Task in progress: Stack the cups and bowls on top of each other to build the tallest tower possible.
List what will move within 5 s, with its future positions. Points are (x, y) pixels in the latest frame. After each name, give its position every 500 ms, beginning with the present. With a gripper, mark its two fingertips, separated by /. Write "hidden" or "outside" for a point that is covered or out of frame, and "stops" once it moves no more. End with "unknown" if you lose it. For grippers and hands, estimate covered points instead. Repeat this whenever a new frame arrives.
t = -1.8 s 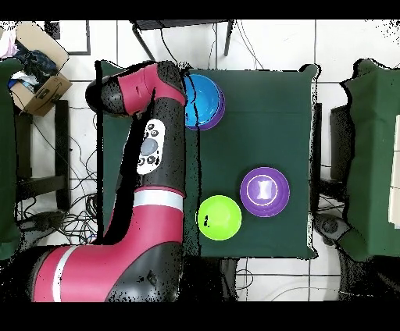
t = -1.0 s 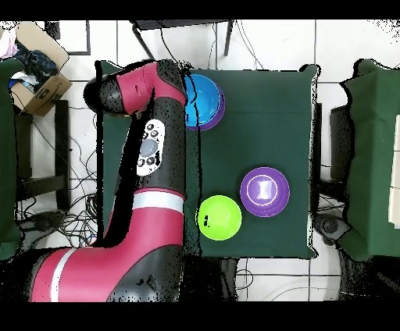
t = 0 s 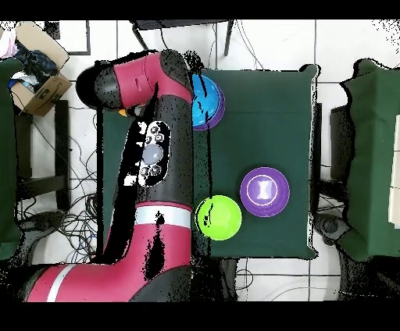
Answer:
gripper: (169, 93)/(181, 91) (169, 92)/(181, 90) (181, 97)/(194, 97) (206, 98)/(220, 100) (220, 99)/(234, 102) (222, 110)/(236, 113) (222, 125)/(235, 128) (231, 131)/(243, 135) (237, 144)/(249, 149) (237, 160)/(249, 164) (243, 165)/(255, 170)

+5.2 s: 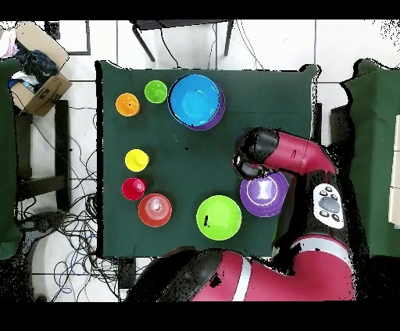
purple bowl: (265, 192) (265, 192) (265, 192) (265, 192) (265, 191) (268, 189) (272, 180) (274, 167) (275, 153) (269, 137) (249, 118)
gripper: (245, 167)/(256, 172) (244, 166)/(256, 171) (243, 171)/(253, 175) (244, 171)/(254, 175) (246, 172)/(253, 175) (255, 171)/(256, 171) (256, 168)/(256, 168) (253, 158)/(253, 158) (256, 141)/(256, 141) (247, 124)/(247, 124) (223, 104)/(223, 104)

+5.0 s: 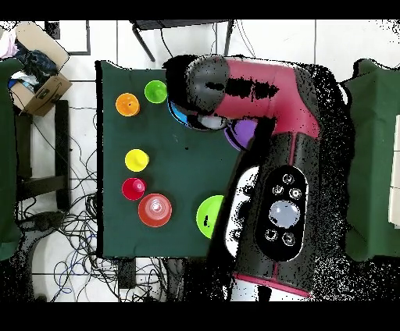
purple bowl: (251, 119) (229, 102) hidden (190, 67) (188, 61) (195, 59) (193, 64) (195, 76) (207, 90) (207, 99) (203, 108)
gripper: (229, 109)/(229, 109) (206, 96)/(206, 96) (182, 87)/(182, 87) (159, 68)/(159, 68) (152, 60)/(152, 60) (165, 61)/(165, 61) (164, 69)/(164, 69) (169, 82)/(169, 82) (183, 97)/(183, 97) (184, 104)/(184, 104) (179, 115)/(179, 115)

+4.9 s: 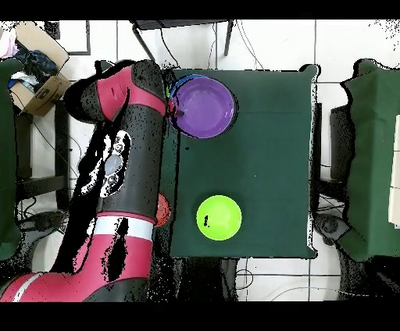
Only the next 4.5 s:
purple bowl: (204, 107) (201, 112) (201, 108) (200, 107) (199, 108) (196, 109) (195, 108) (194, 106) (191, 99) (191, 98)
gripper: (180, 113)/(180, 113) (176, 116)/(176, 116) (175, 112)/(175, 112) (174, 111)/(174, 111) (173, 112)/(173, 112) (171, 113)/(171, 113) (170, 113)/(170, 113) (169, 110)/(169, 110) (166, 103)/(166, 103) (165, 102)/(165, 102)

